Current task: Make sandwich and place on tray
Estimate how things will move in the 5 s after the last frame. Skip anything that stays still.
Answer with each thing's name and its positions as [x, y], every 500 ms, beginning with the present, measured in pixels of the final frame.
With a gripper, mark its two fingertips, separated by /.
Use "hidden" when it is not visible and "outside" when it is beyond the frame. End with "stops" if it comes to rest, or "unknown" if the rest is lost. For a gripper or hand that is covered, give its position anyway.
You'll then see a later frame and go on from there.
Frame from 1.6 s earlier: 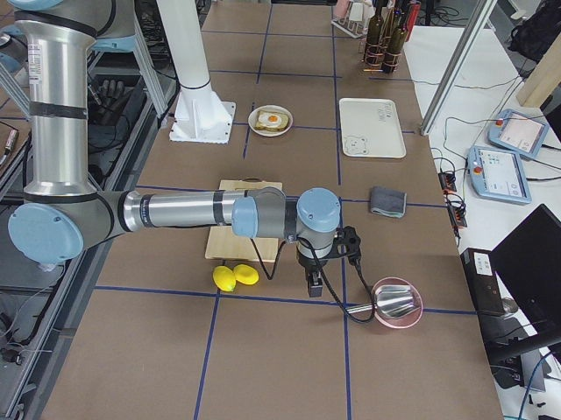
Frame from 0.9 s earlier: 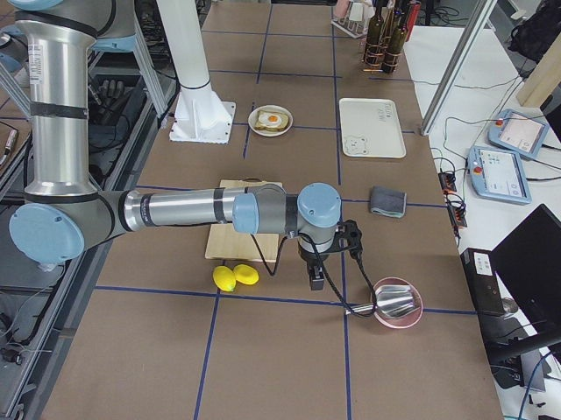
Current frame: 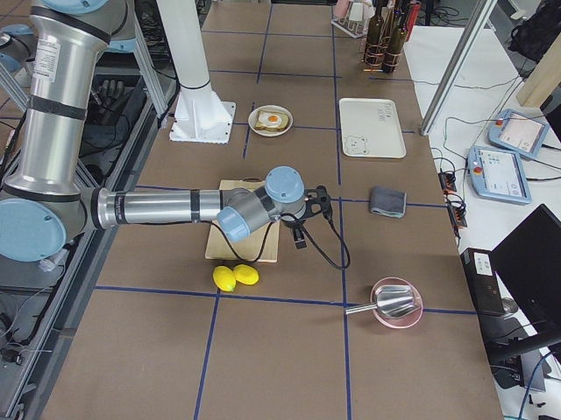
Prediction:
plain bread slice: hidden hidden hidden [250, 209] [250, 209] [250, 209] [250, 209] [263, 180] [277, 150] [283, 125] [280, 118]
robot's right gripper: [293, 215]/[300, 242] [274, 204]/[275, 228] [263, 204]/[262, 223] [259, 206]/[258, 220] [256, 206]/[255, 217] [255, 208]/[255, 213] [255, 208]/[255, 209] [258, 188]/[258, 189] [275, 152]/[275, 153] [286, 126]/[286, 127] [275, 117]/[275, 117]

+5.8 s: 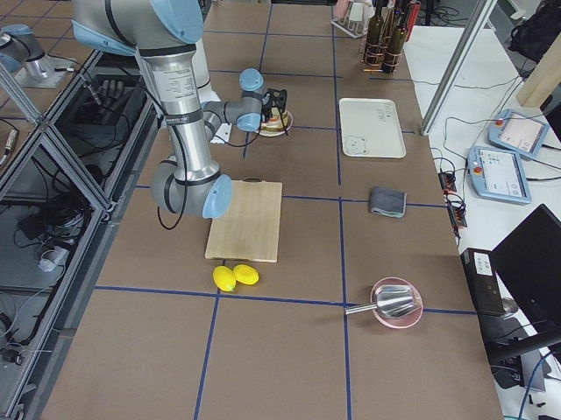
robot's left gripper: outside outside outside outside outside [324, 14]/[316, 17] [306, 48]/[300, 50] [286, 81]/[283, 84] [274, 100]/[274, 102] [274, 108]/[273, 109] [272, 110]/[271, 111]
robot's right gripper: [270, 116]/[270, 117] [275, 115]/[274, 123] [291, 117]/[290, 136] [312, 147]/[317, 167] [314, 209]/[324, 232] [300, 248]/[309, 277] [299, 252]/[306, 282] stops

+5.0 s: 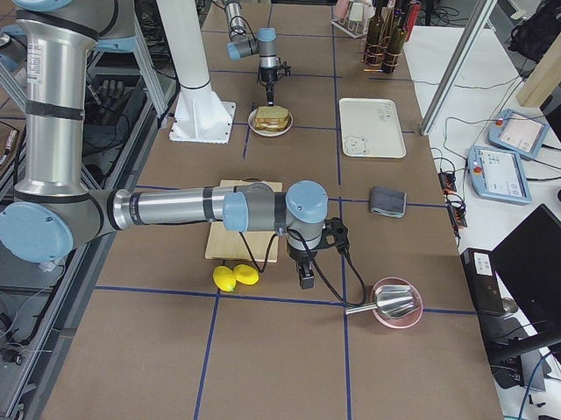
plain bread slice: [273, 114] [280, 109] [287, 104] [297, 100] [335, 99] [348, 104] [362, 110] [373, 115] stops
round white plate: [270, 121] [277, 116] [285, 111] [296, 107] [333, 107] [347, 112] [360, 118] [372, 123] stops
bread slice with fried egg: [272, 121] [279, 116] [286, 111] [296, 107] [334, 107] [348, 112] [361, 118] [373, 123] stops
robot's left gripper: [272, 110]/[271, 111] [271, 111]/[271, 111] [273, 108]/[273, 108] [295, 96]/[295, 96] [332, 93]/[332, 94] [359, 100]/[360, 100] [366, 106]/[367, 107] [369, 106]/[369, 108] [375, 92]/[376, 98] [363, 62]/[361, 69] [351, 20]/[346, 28]

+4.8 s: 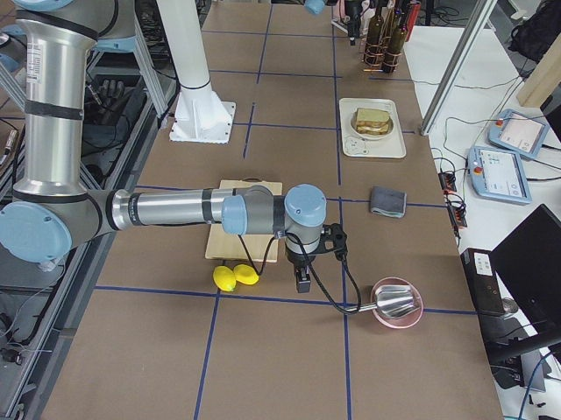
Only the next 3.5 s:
robot's left gripper: [357, 41]/[353, 48] [345, 3]/[338, 11] outside outside outside stops
robot's right gripper: [296, 257]/[301, 287] [305, 260]/[309, 290] stops

